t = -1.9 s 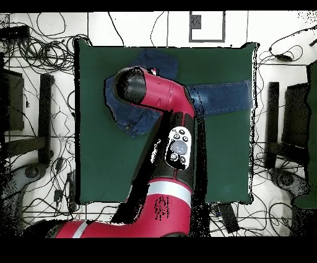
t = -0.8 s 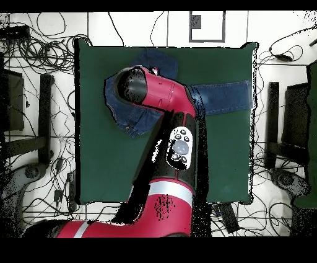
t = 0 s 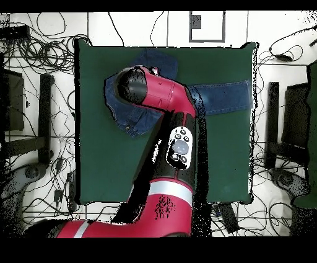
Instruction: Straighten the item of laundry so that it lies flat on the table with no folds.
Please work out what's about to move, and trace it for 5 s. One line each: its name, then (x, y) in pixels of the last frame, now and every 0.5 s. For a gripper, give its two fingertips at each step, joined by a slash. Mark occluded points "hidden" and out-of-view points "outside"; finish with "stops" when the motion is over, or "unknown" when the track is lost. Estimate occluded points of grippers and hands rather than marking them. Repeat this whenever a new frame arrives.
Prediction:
gripper: (144, 70)/(154, 69) (144, 70)/(154, 70) (146, 70)/(156, 70) (152, 70)/(163, 69) (154, 69)/(165, 69) (154, 72)/(165, 72) (153, 75)/(164, 75) (151, 76)/(161, 76) (141, 77)/(151, 76) (137, 77)/(147, 76) (138, 78)/(148, 77)

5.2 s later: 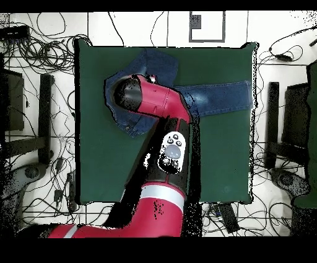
gripper: (143, 78)/(153, 77) (138, 76)/(149, 75) (133, 74)/(144, 73) (136, 82)/(146, 81) (143, 87)/(153, 86) (155, 83)/(165, 83) (157, 80)/(167, 79) (157, 78)/(167, 78) (158, 80)/(168, 79) (162, 85)/(172, 85) (160, 91)/(169, 92)

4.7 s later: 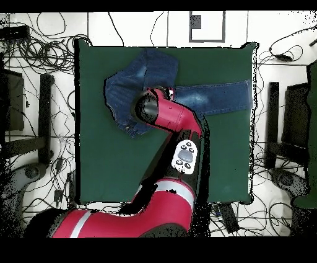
gripper: (162, 88)/(172, 88) (158, 91)/(167, 92) (155, 89)/(165, 90) (154, 88)/(164, 90) (154, 88)/(163, 90) (154, 88)/(163, 89) (153, 88)/(162, 89) (152, 87)/(162, 89) (155, 87)/(155, 87) (155, 88)/(155, 88) (151, 88)/(151, 88)

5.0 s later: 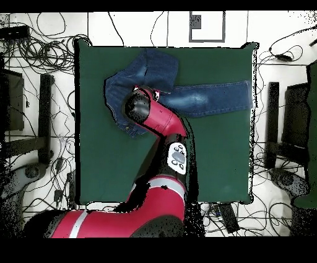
gripper: (151, 88)/(151, 88) (142, 88)/(142, 88) (142, 87)/(145, 88) (143, 86)/(153, 88) (142, 89)/(151, 90) (139, 87)/(149, 87) (139, 78)/(149, 78) (138, 72)/(148, 71) (142, 75)/(152, 75) (145, 76)/(155, 76) (148, 75)/(157, 75)

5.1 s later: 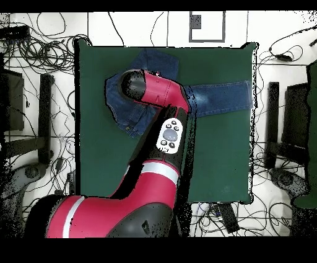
gripper: (148, 75)/(158, 75) (148, 75)/(158, 75) (148, 75)/(157, 75) (148, 75)/(157, 75) (149, 75)/(158, 75) (154, 75)/(154, 75) (154, 76)/(154, 76) (153, 75)/(153, 75) (154, 75)/(154, 75) (162, 73)/(162, 73) (169, 68)/(169, 68)

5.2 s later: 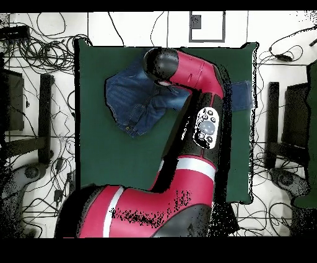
gripper: (169, 66)/(169, 66) (167, 61)/(167, 61) (165, 59)/(165, 59) (165, 56)/(165, 56) (164, 52)/(164, 52) (163, 50)/(163, 50) (163, 48)/(163, 48) (162, 45)/(162, 45) (162, 45)/(162, 45) (162, 45)/(164, 44) (158, 45)/(169, 44)

